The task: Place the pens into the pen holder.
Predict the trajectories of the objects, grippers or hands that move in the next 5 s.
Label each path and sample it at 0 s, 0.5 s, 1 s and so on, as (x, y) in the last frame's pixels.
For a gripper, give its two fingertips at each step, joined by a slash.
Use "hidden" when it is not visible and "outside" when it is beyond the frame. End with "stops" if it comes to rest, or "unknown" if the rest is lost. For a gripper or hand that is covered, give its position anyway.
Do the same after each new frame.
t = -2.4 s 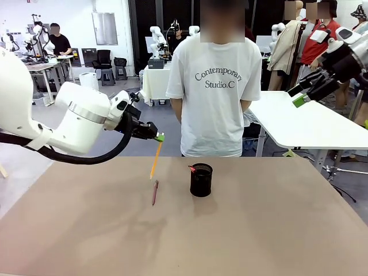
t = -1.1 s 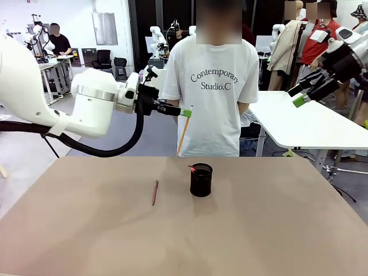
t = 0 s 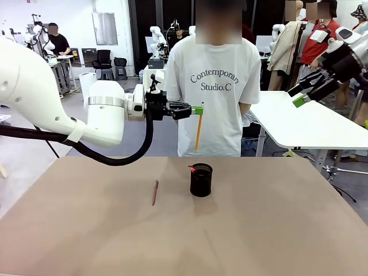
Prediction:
orange pencil: (200, 128) (202, 136) (205, 144) (202, 171) (202, 177) stops
robot's left gripper: (203, 111)/(202, 110) (206, 122)/(206, 121) (208, 130)/(208, 129) (208, 134)/(209, 129) (205, 135)/(207, 123) (204, 134)/(206, 122) (204, 133)/(205, 120) (198, 113)/(193, 102) (188, 116)/(179, 106) (171, 129)/(157, 122) (168, 137)/(153, 130)

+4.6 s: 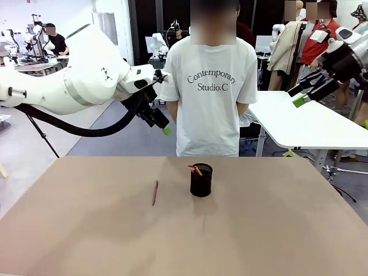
robot's left gripper: (168, 133)/(154, 126) (169, 137)/(153, 130) (163, 146)/(145, 141) (151, 163)/(129, 160) (150, 179)/(128, 176) (152, 179)/(130, 176) (149, 181)/(128, 176) (157, 180)/(136, 177) (160, 186)/(140, 183) (160, 186)/(143, 184) (156, 185)/(149, 185)

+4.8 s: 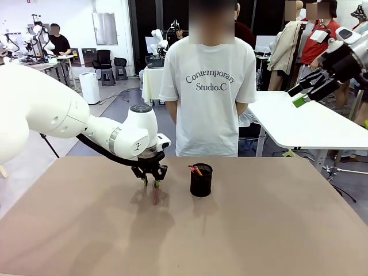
dark pink pen: (155, 193) (152, 192) (152, 189) (162, 173) (165, 162) (163, 157) (168, 147) (173, 137) (184, 133) (198, 140) (199, 141)
robot's left gripper: (157, 186)/(146, 184) (154, 185)/(151, 184) (155, 182)/(153, 182) (163, 163)/(161, 163) (180, 147)/(178, 148) (172, 145)/(172, 144) (173, 149)/(172, 149) (179, 127)/(178, 126) (187, 119)/(187, 118) (200, 127)/(200, 126) (201, 128)/(201, 126)

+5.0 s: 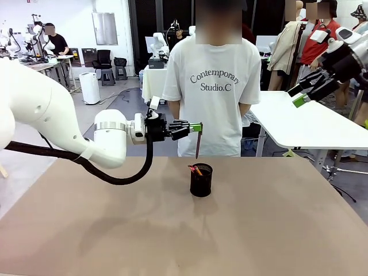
dark pink pen: (199, 141) (203, 148) (204, 160) (201, 178) stops
robot's left gripper: (201, 128)/(201, 126) (205, 135)/(205, 134) (206, 142)/(206, 140) (205, 145)/(206, 138) (202, 148)/(204, 137) (202, 148)/(205, 138) (202, 150)/(205, 139) (194, 147)/(202, 138) (178, 145)/(185, 136) (159, 135)/(162, 123) (141, 127)/(138, 114)

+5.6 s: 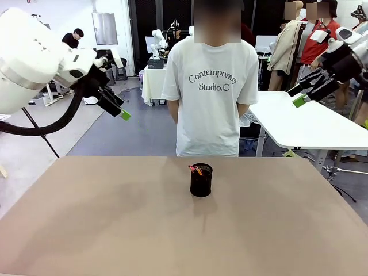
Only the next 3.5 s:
robot's left gripper: (129, 118)/(123, 104) (121, 116)/(117, 102) (119, 119)/(117, 105) stops

